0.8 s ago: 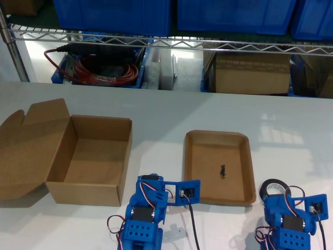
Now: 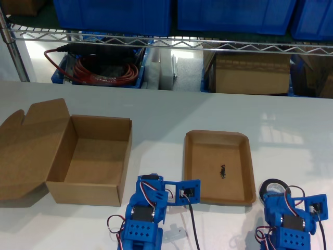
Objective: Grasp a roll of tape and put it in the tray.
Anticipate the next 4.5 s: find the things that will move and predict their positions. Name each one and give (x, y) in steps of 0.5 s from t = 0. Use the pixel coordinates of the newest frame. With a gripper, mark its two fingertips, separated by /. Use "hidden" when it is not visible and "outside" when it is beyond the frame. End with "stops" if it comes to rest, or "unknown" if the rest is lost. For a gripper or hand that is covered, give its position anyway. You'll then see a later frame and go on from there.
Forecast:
black tape roll: (275, 193) (275, 193) (275, 193) (277, 189) (286, 173) (264, 173) (235, 176) (224, 178) stops
right gripper: (273, 216)/(278, 216) (276, 202)/(288, 205) (278, 192)/(295, 196) (281, 190)/(293, 193) (292, 175)/(300, 177) (271, 174)/(278, 175) (242, 177)/(250, 176) (242, 187)/(249, 186) (262, 203)/(268, 202) (277, 215)/(283, 216)

